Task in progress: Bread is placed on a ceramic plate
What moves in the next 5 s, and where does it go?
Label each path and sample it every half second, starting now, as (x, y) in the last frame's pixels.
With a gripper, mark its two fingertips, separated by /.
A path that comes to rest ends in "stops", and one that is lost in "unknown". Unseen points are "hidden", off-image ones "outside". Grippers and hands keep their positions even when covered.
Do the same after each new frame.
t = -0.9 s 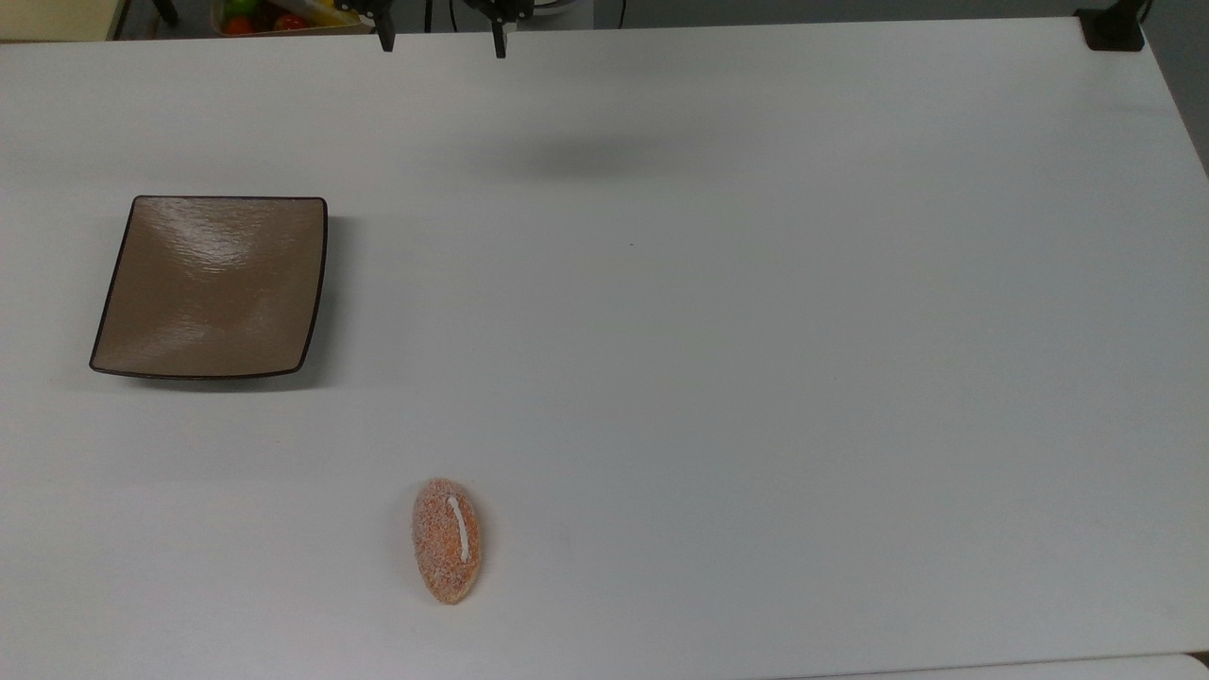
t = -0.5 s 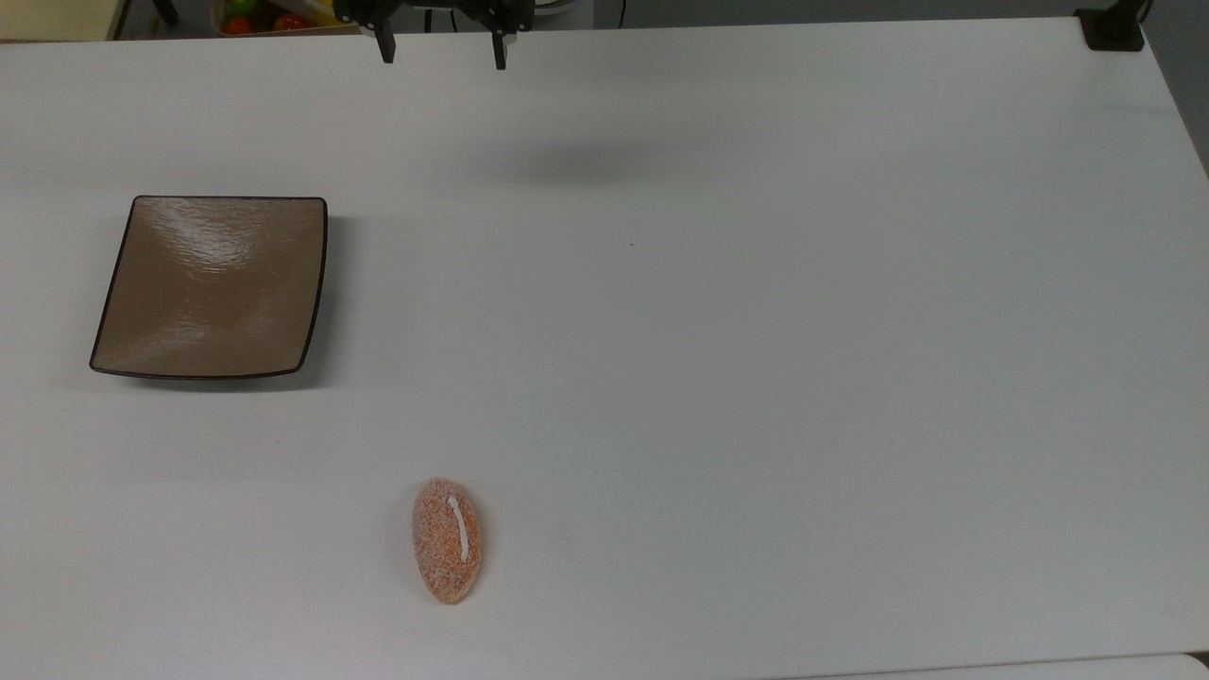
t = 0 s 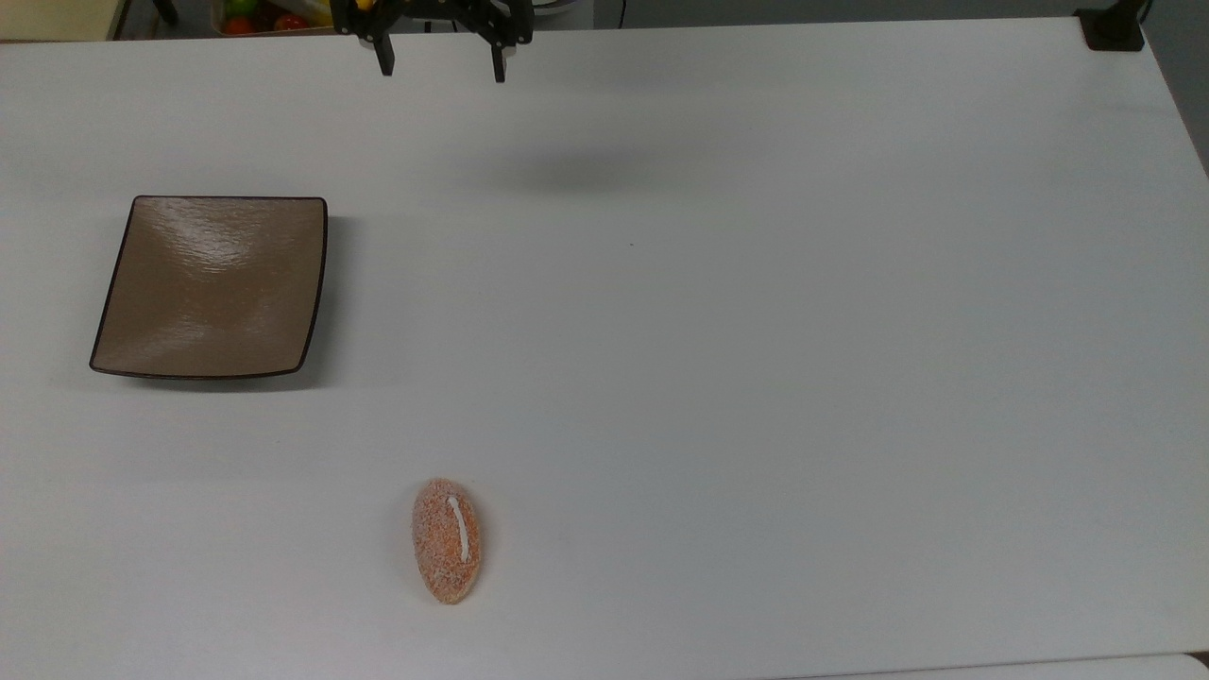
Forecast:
oval bread roll: (448, 540) (448, 540) (448, 540) (448, 540) (448, 540) (445, 542) (437, 546) (401, 548) (351, 496) (293, 384) (263, 326)
gripper: (393, 71)/(496, 77) (418, 182)/(521, 185) (404, 337)/(507, 341) (378, 438)/(476, 441) (388, 491)/(480, 490) (386, 502)/(477, 501) (398, 509)/(457, 508) (391, 513)/(412, 513) (339, 467)/(361, 469) (284, 338)/(307, 342) (258, 283)/(279, 287)

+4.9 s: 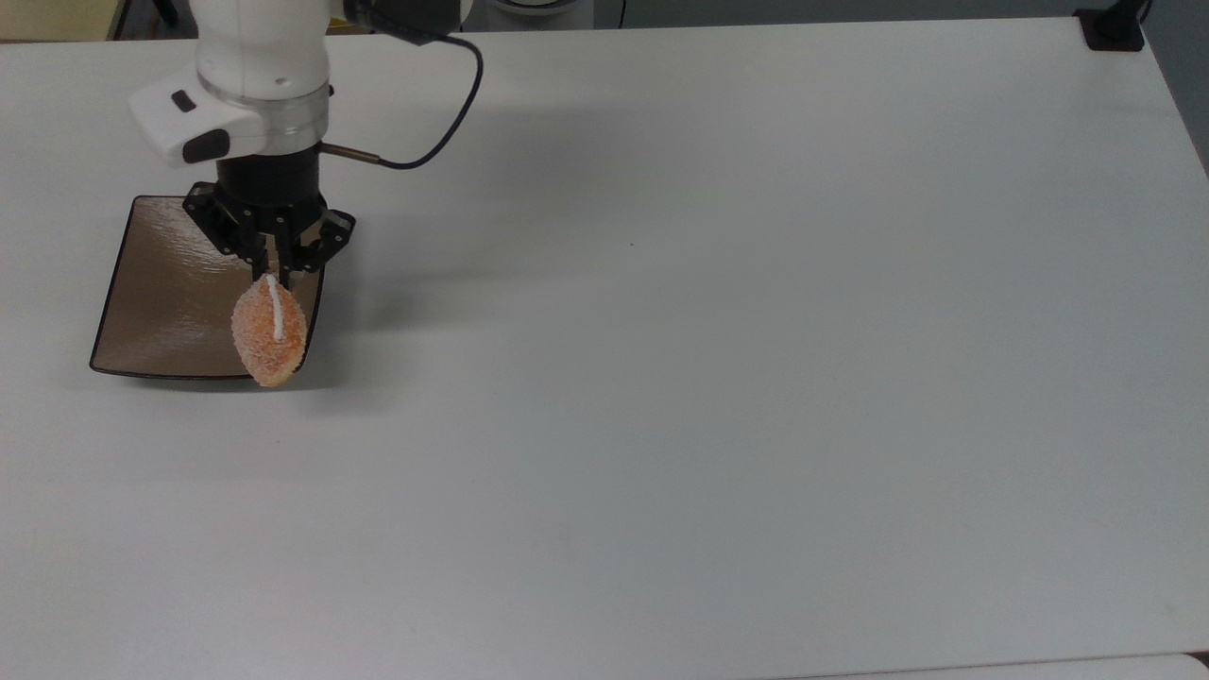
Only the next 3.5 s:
oval bread roll: (268, 329) (235, 312) (242, 317) (226, 317) (187, 306) (198, 310) stops
gripper: (265, 286)/(285, 290) (235, 269)/(254, 274) (232, 273)/(273, 284) (204, 242)/(291, 266) (177, 153)/(271, 183) (247, 34)/(348, 54) (426, 55)/(530, 59) (469, 61)/(570, 62)

